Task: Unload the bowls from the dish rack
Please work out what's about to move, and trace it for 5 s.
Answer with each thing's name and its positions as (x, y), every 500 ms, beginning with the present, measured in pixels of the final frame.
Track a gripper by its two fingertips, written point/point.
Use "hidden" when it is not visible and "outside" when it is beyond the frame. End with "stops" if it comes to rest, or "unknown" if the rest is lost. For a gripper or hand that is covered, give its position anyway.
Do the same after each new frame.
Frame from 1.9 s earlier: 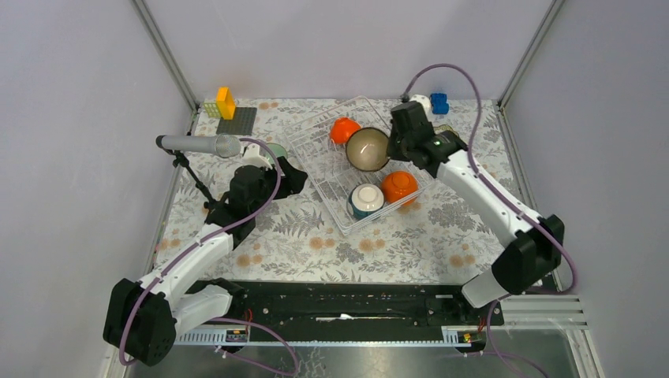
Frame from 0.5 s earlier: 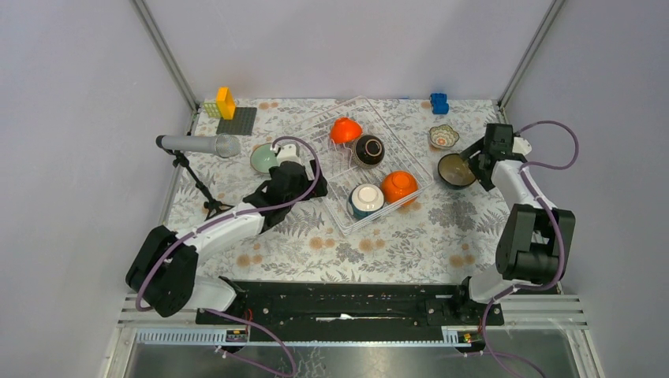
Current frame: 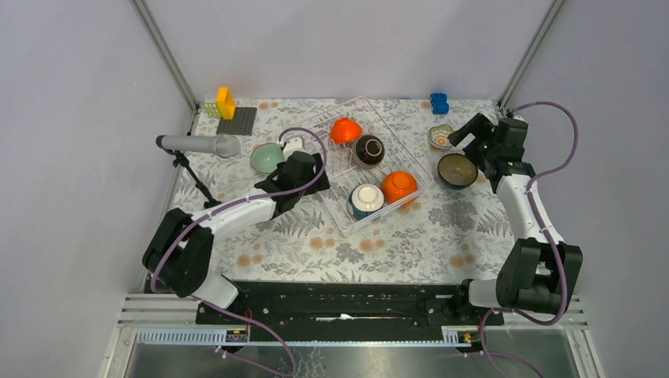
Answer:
red-orange bowl: (345, 131) (345, 133) (345, 143) (349, 154) (350, 155) (350, 156) hidden hidden (359, 131) (364, 137) (374, 150)
teal and white bowl: (366, 200) (362, 204) (353, 218) (349, 229) (349, 230) (349, 230) (349, 230) (349, 230) (351, 229) (358, 219) (370, 202)
orange bowl: (399, 188) (396, 191) (391, 208) (389, 223) (389, 223) (389, 223) (389, 223) (389, 223) (390, 223) (397, 215) (408, 201)
small black bowl: (368, 150) (366, 153) (365, 166) (368, 178) (368, 179) (368, 179) (368, 179) (368, 179) (369, 178) hidden hidden
white wire dish rack: (355, 165) (354, 167) (353, 180) (352, 193) (352, 193) (352, 193) (352, 193) (352, 193) (354, 192) (361, 185) (374, 170)
robot's left gripper: (304, 183)/(326, 178) (312, 184)/(315, 183) (305, 194)/(308, 194) (298, 204)/(312, 202) (295, 201)/(315, 198) (294, 200)/(315, 197) (295, 200)/(315, 197) (293, 203)/(313, 199) (298, 204)/(315, 200) (314, 191)/(314, 191) (331, 168)/(333, 167)
robot's right gripper: (449, 137)/(469, 154) (379, 147)/(405, 146) (355, 166)/(377, 151) (346, 160)/(357, 135) (350, 163)/(351, 137) (349, 165)/(348, 140) (348, 163)/(346, 142) (349, 153)/(351, 132) (353, 143)/(365, 123) (367, 136)/(387, 122) (372, 151)/(393, 142)

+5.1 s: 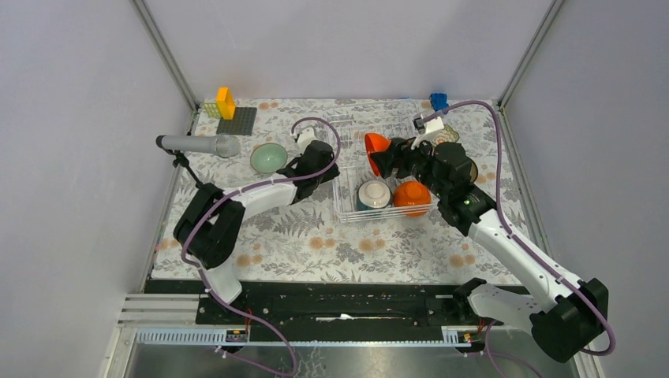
red-orange bowl: (377, 154) (369, 157) (359, 160) (351, 164) (341, 168) (318, 174) (300, 176) (308, 162) stops
robot's left gripper: (328, 169)/(336, 166) (320, 167)/(337, 163) (334, 171)/(349, 169) (344, 163)/(344, 163) (327, 171)/(327, 171) (290, 180)/(290, 180) (284, 188)/(284, 188) (292, 172)/(293, 171) (289, 170)/(298, 164) (295, 181)/(304, 174) (309, 191)/(321, 187)
robot's right gripper: (373, 153)/(393, 146) (371, 154)/(389, 156) (361, 153)/(374, 156) (358, 154)/(368, 157) (364, 154)/(383, 158) (394, 145)/(419, 156) (392, 147)/(419, 158) (388, 150)/(416, 157) (382, 152)/(410, 153) (381, 157)/(405, 157) (371, 179)/(392, 178)

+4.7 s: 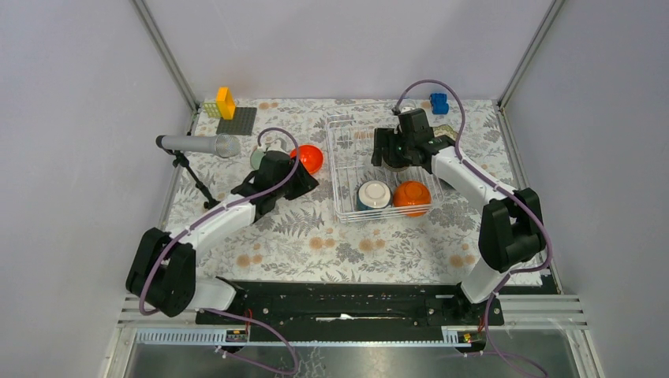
teal and white bowl: (373, 196) (373, 196) (363, 194) (355, 193) (355, 192) (355, 189) (354, 187) (352, 184) (358, 188) (370, 188) (374, 181)
robot's left gripper: (307, 187)/(316, 182) (312, 192)/(324, 189) stops
robot's right gripper: (372, 161)/(398, 161) (372, 190)/(390, 188) (359, 197)/(372, 197) (355, 188)/(380, 188) (357, 188)/(377, 194) (354, 185)/(373, 193) (353, 180)/(372, 188) (353, 177)/(369, 185) (361, 176)/(377, 182) (369, 177)/(388, 181) (369, 165)/(391, 162)

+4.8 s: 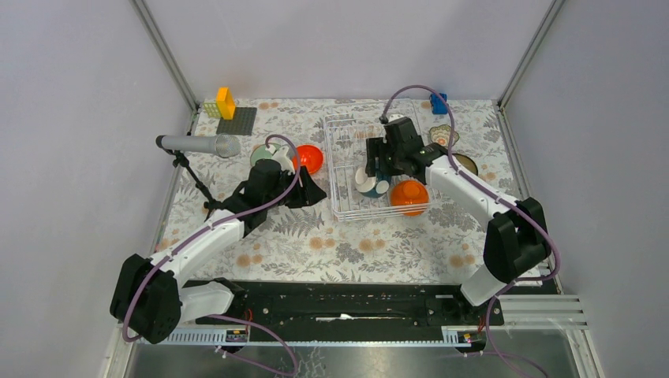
teal and white bowl: (372, 182) (377, 181) (372, 178) (367, 175) (369, 174) (369, 173) (366, 175) (358, 174) (350, 170) (331, 179) (313, 189)
robot's left gripper: (314, 195)/(326, 194) (312, 195)/(325, 194) (312, 195)/(324, 193) (310, 194)/(323, 193) (309, 193)/(322, 192) (309, 193)/(321, 191) (308, 195)/(321, 194) (306, 195)/(319, 194) (307, 182)/(327, 180) (310, 179)/(324, 177) (302, 191)/(303, 191)
robot's right gripper: (368, 170)/(390, 168) (374, 167)/(397, 161) (360, 179)/(388, 168) (355, 179)/(378, 171) (377, 167)/(392, 167) (376, 172)/(389, 174) (382, 176)/(384, 176) (388, 167)/(388, 167) (372, 163)/(372, 163) (351, 170)/(351, 170) (323, 177)/(339, 169)

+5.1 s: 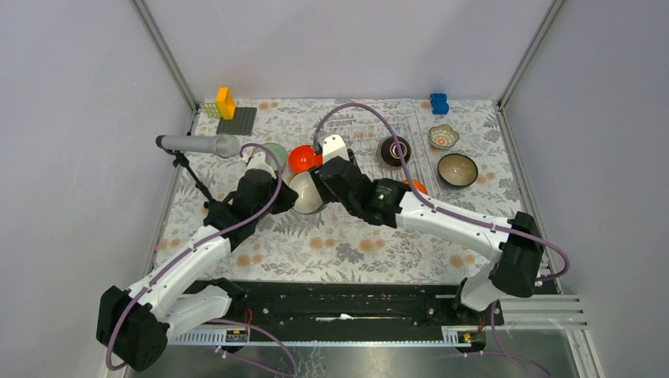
teal and white bowl: (307, 192) (286, 198) (281, 193) (279, 184) stops
robot's left gripper: (295, 194)/(296, 194) (270, 207)/(271, 206) (266, 205)/(267, 204) (263, 197)/(265, 194) (263, 192)/(272, 184) (285, 187)/(302, 180) (314, 191)/(334, 191) (316, 189)/(338, 189) (321, 191)/(342, 195) (320, 195)/(340, 201) (321, 194)/(341, 201)
robot's right gripper: (324, 183)/(343, 173) (336, 187)/(366, 175) (349, 187)/(380, 174) (355, 185)/(386, 172) (366, 178)/(397, 170) (378, 172)/(407, 172) (385, 173)/(410, 176) (387, 174)/(413, 178) (372, 176)/(395, 182) (356, 190)/(379, 195) (378, 175)/(406, 180)

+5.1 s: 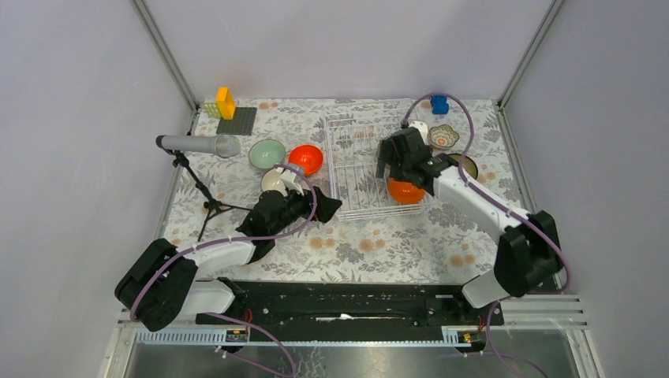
orange bowl: (406, 187) (406, 187) (406, 187) (406, 187) (406, 187) (405, 187) (401, 187) (398, 188) (390, 187) (373, 185) (372, 185)
robot's right gripper: (382, 170)/(411, 173) (389, 157)/(418, 158) (398, 169)/(427, 170) (403, 173)/(421, 175) (404, 169)/(428, 176) (402, 168)/(423, 175) (390, 166)/(406, 172) (394, 167)/(415, 173) (394, 173)/(404, 176) (377, 177)/(384, 178) (373, 178)/(392, 181)

